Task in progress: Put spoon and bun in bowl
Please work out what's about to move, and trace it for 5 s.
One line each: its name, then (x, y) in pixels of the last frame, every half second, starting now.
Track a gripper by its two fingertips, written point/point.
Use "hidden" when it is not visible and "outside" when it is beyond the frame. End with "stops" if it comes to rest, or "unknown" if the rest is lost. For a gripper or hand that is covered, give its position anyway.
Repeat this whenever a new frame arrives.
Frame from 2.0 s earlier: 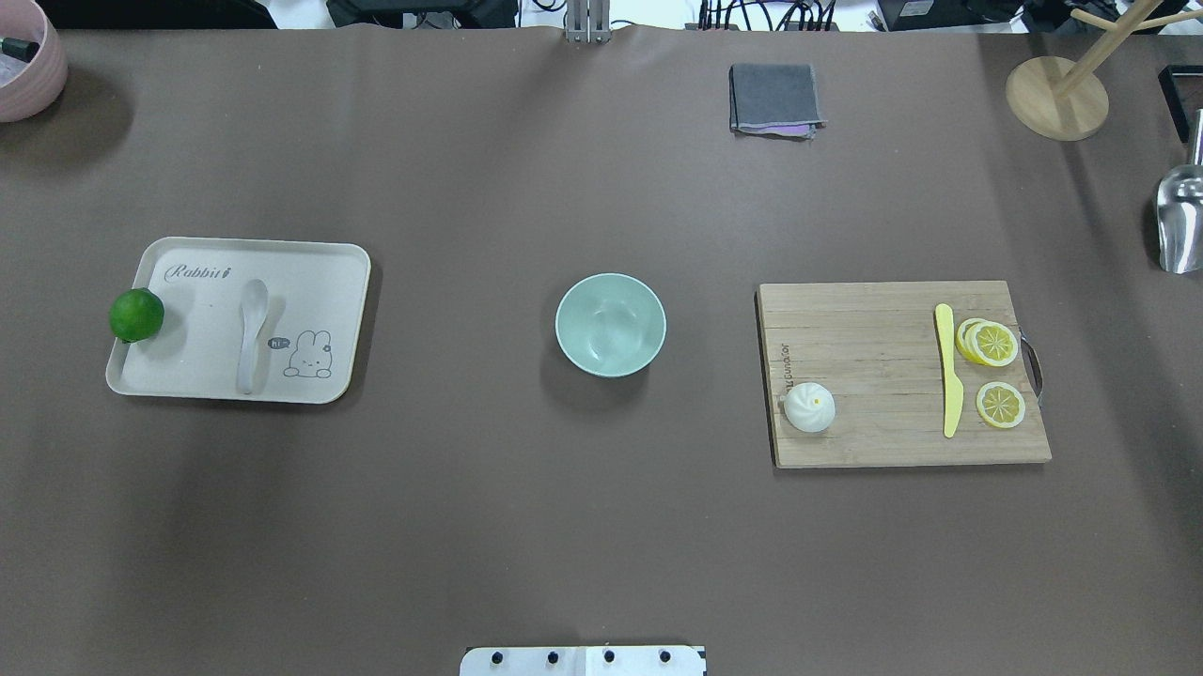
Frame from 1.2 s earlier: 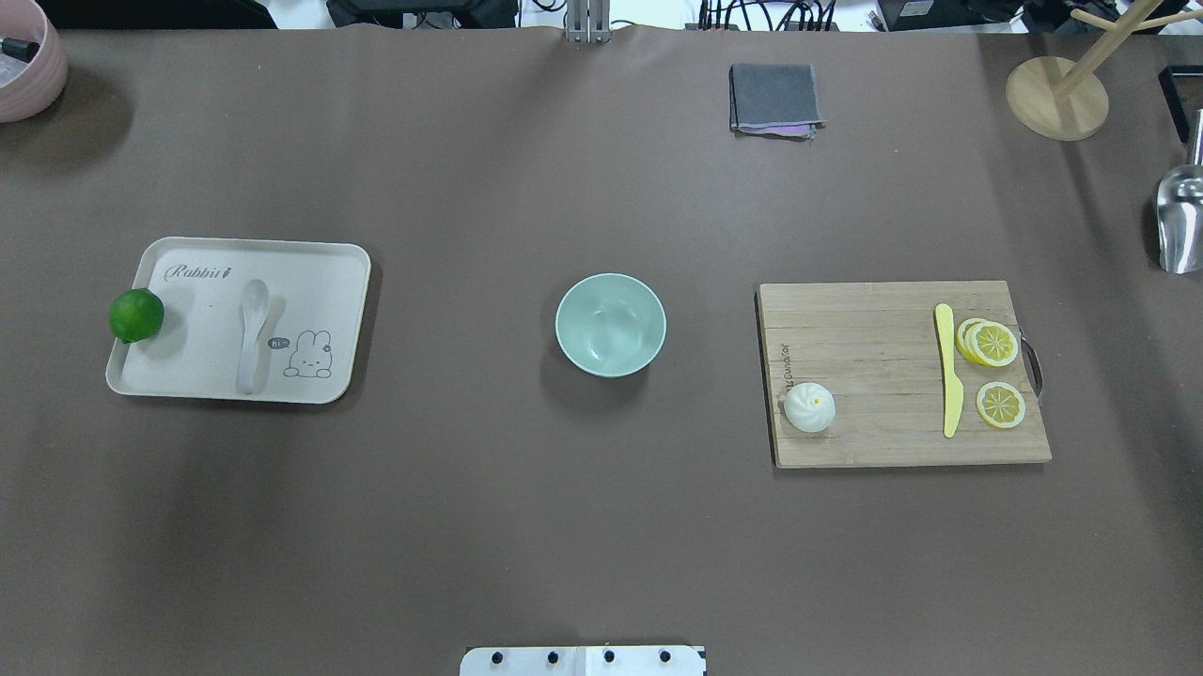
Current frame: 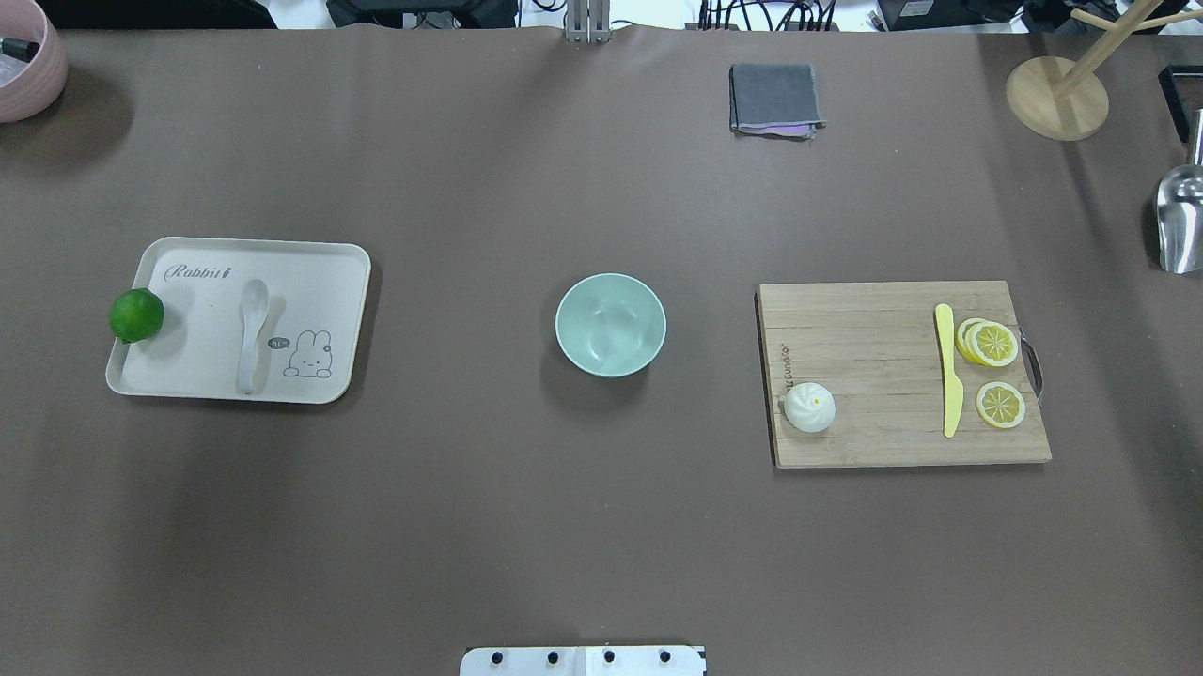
robot's left gripper: outside outside outside outside outside outside (29, 158)/(102, 156) (148, 236)/(218, 230) (228, 313)/(295, 312) (225, 329)/(275, 329) (230, 340)/(276, 341)
robot's right gripper: outside outside outside outside outside (1201, 226)/outside (1170, 224)/outside (1154, 220)/outside (1150, 217)/outside stops

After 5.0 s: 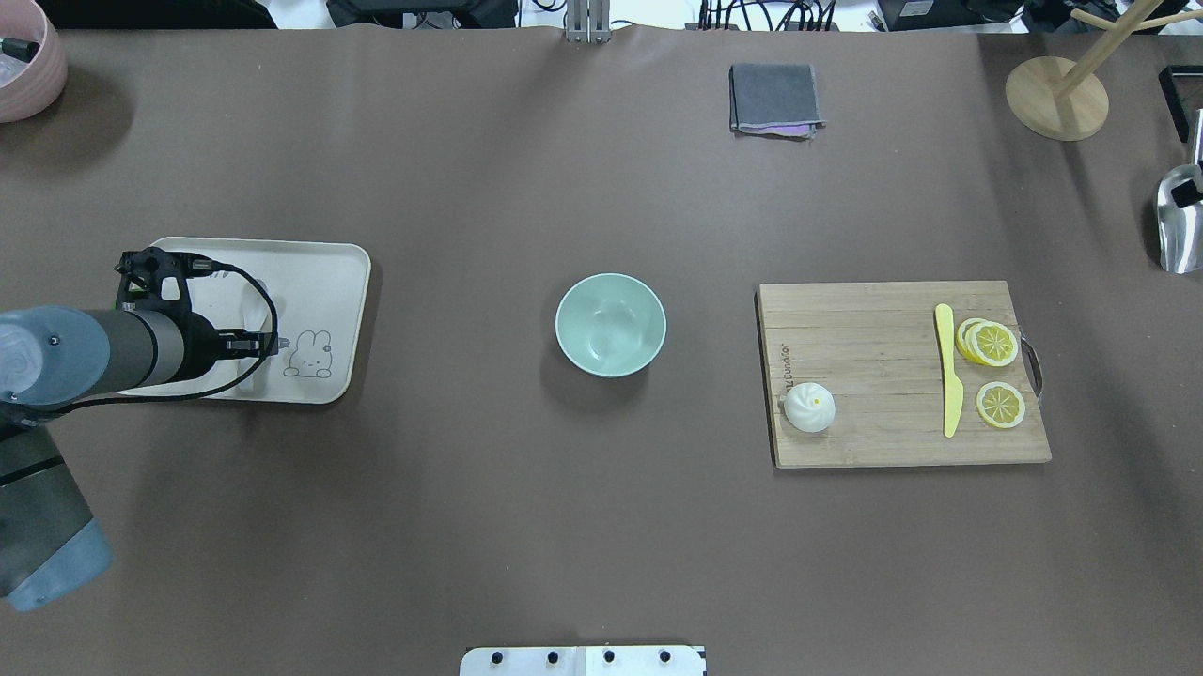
white spoon: (250, 334) (250, 334) (287, 295) (353, 224) (414, 173) (460, 179) (477, 182) (510, 196) (551, 266) (588, 342) hidden
white steamed bun: (808, 407) (808, 407) (808, 407) (808, 407) (808, 407) (808, 407) (811, 407) (811, 390) (803, 359) (795, 329) (789, 329)
robot's left gripper: (231, 341)/(276, 342) (251, 345)/(262, 345) (260, 293)/(272, 293) (341, 199)/(354, 197) (423, 189)/(435, 186) (467, 196)/(480, 193) (480, 197)/(493, 194) (506, 208)/(519, 205) (577, 310)/(591, 309) (595, 351)/(608, 351) (609, 345)/(623, 345)
robot's right gripper: (1148, 213)/(1201, 212) (1145, 211)/(1200, 209) (1079, 193)/(1138, 188) (890, 264)/(957, 261) (777, 363)/(845, 361) (761, 404)/(829, 400) (769, 403)/(830, 400) (785, 388)/(804, 387) (786, 334)/(798, 335) (780, 320)/(788, 321) (777, 320)/(785, 321)

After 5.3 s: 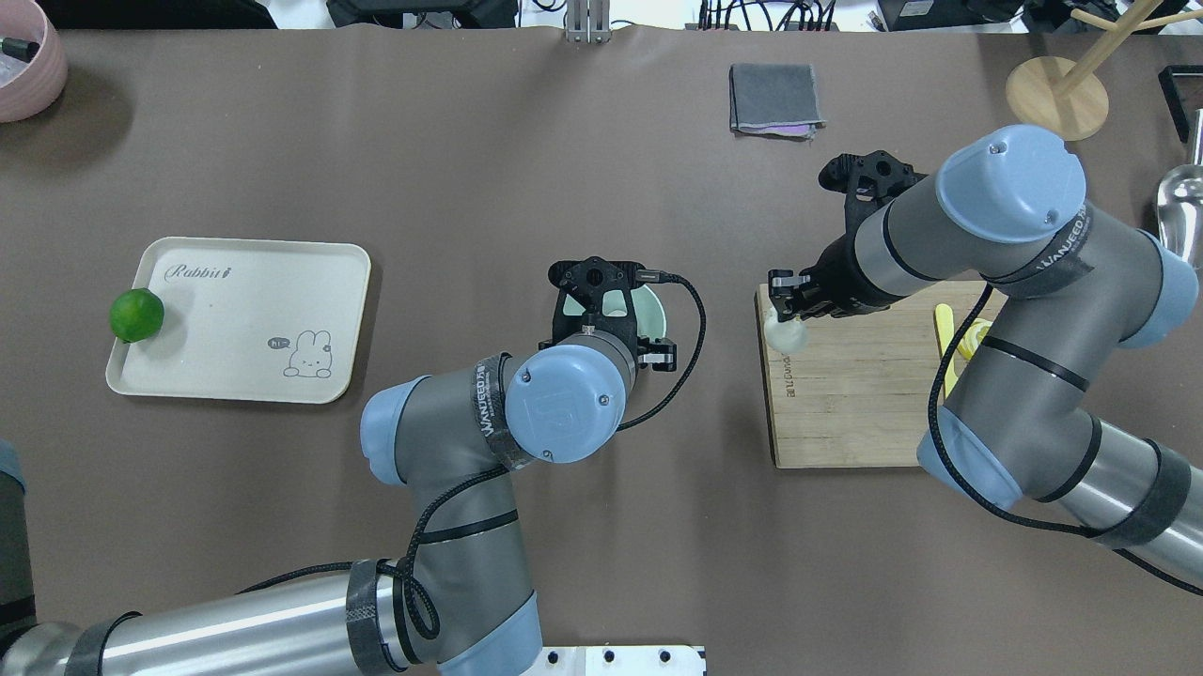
white steamed bun: (786, 329) (719, 318) (633, 297) (617, 318) stops
robot's left gripper: (600, 341)/(642, 343) (502, 280)/(577, 296) (268, 189)/(344, 209) (155, 147)/(232, 168) (144, 137)/(222, 158) (43, 110)/(127, 127) outside outside outside outside outside
robot's right gripper: (769, 320)/(777, 321) (707, 308)/(716, 309) (620, 286)/(628, 287) (595, 306)/(605, 307) (562, 279)/(623, 282) (721, 227)/(791, 212) (903, 190)/(971, 166) (1139, 169)/outside outside outside outside

